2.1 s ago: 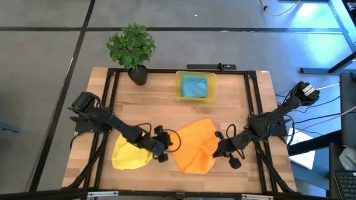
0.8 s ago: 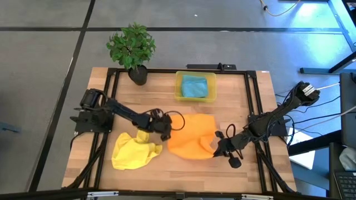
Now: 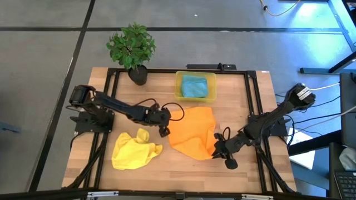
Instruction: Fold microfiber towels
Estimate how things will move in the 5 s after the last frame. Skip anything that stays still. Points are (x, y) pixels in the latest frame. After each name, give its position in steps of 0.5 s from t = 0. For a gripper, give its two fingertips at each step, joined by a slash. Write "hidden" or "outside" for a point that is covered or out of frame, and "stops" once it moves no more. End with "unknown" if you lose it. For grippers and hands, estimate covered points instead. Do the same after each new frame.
robot's left gripper: (168, 120)/(168, 120) (178, 136)/(178, 136) (174, 145)/(174, 145) (174, 146)/(174, 146) (175, 142)/(175, 142) (174, 140)/(174, 140) stops
robot's right gripper: (213, 158)/(212, 157) (211, 161)/(209, 155) (217, 168)/(213, 162) (220, 170)/(216, 164) (203, 151)/(201, 145) (202, 146)/(202, 142) (201, 149)/(201, 145) (201, 145)/(202, 141) (201, 146)/(201, 142) stops

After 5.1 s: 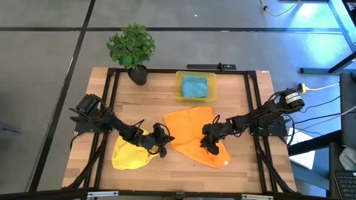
robot's left gripper: (175, 139)/(175, 139) (175, 138)/(175, 138) (183, 149)/(183, 153) (188, 145)/(188, 152) (193, 149)/(192, 156) (192, 151)/(191, 157) (192, 155)/(192, 155) (190, 152)/(190, 152) (187, 153)/(187, 153) stops
robot's right gripper: (200, 147)/(200, 143) (194, 147)/(194, 146) (191, 151)/(191, 150) (192, 154)/(192, 154) (192, 154)/(192, 154) (194, 155)/(194, 155) (194, 155)/(193, 154) (204, 158)/(202, 151) (221, 160)/(219, 152) (231, 163)/(229, 157) (231, 161)/(229, 156)

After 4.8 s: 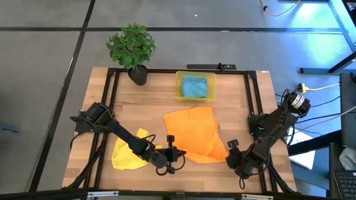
orange microfiber towel: (194, 135) (194, 136) (196, 140) (196, 150) (194, 151) (194, 145) (194, 141) (195, 137) stops
robot's left gripper: (186, 153)/(186, 153) (186, 153)/(186, 153) (182, 158)/(182, 158) (170, 177)/(170, 177) (170, 173)/(170, 173) (175, 143)/(175, 143) (174, 126)/(174, 126) (174, 121)/(174, 121) (173, 116)/(174, 119) (176, 116)/(177, 120) (173, 130)/(173, 134)
robot's right gripper: (231, 163)/(229, 157) (231, 161)/(230, 156) (230, 168)/(230, 168) (224, 183)/(224, 183) (221, 177)/(221, 177) (221, 149)/(221, 149) (222, 138)/(222, 138) (222, 130)/(222, 130) (221, 131)/(222, 130) (222, 134)/(225, 128) (222, 136)/(225, 129)

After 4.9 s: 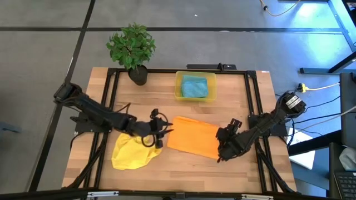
robot's left gripper: (174, 125)/(174, 129) (170, 142)/(170, 146) (171, 140)/(172, 144) (171, 140)/(172, 144) (172, 141)/(172, 145) (175, 137)/(176, 141) (177, 136)/(178, 140) stops
robot's right gripper: (223, 135)/(226, 128) (220, 135)/(224, 128) (217, 132)/(222, 125) (220, 134)/(224, 127) (219, 133)/(223, 127) (217, 133)/(220, 128) (214, 130)/(214, 130) (207, 135)/(207, 135) (209, 133)/(210, 132) stops

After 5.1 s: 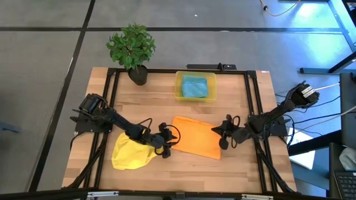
robot's left gripper: (177, 139)/(178, 143) (172, 134)/(174, 137) (173, 125)/(174, 128) (175, 121)/(176, 125) (177, 123)/(178, 126) (187, 147)/(186, 152) (187, 145)/(187, 150) (186, 147)/(186, 151) (185, 135)/(185, 139) (179, 131)/(179, 134) (180, 132)/(180, 132)
robot's right gripper: (211, 130)/(211, 129) (214, 129)/(214, 128) (217, 129)/(217, 129) (212, 138)/(212, 138) (205, 145)/(205, 145) (202, 134)/(202, 133) (210, 125)/(210, 125) (218, 124)/(219, 124) (225, 127)/(225, 127) (221, 125)/(221, 125) (221, 128)/(221, 127)

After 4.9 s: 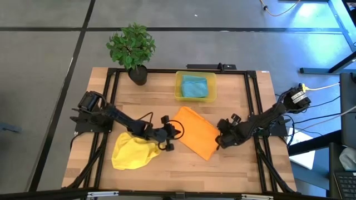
orange microfiber towel: (195, 133) (195, 133) (194, 131) (190, 134) (188, 137) stops
robot's left gripper: (181, 132)/(181, 133) (177, 132)/(177, 132) (173, 127)/(173, 127) (173, 122)/(173, 124) (175, 125)/(176, 128) (180, 161)/(179, 164) (182, 167)/(181, 170) (184, 163)/(181, 168) (184, 158)/(181, 162) (185, 163)/(182, 166) (184, 164)/(184, 165)
robot's right gripper: (221, 127)/(221, 127) (221, 129)/(221, 129) (220, 130)/(220, 130) (213, 145)/(213, 145) (210, 150)/(210, 150) stops

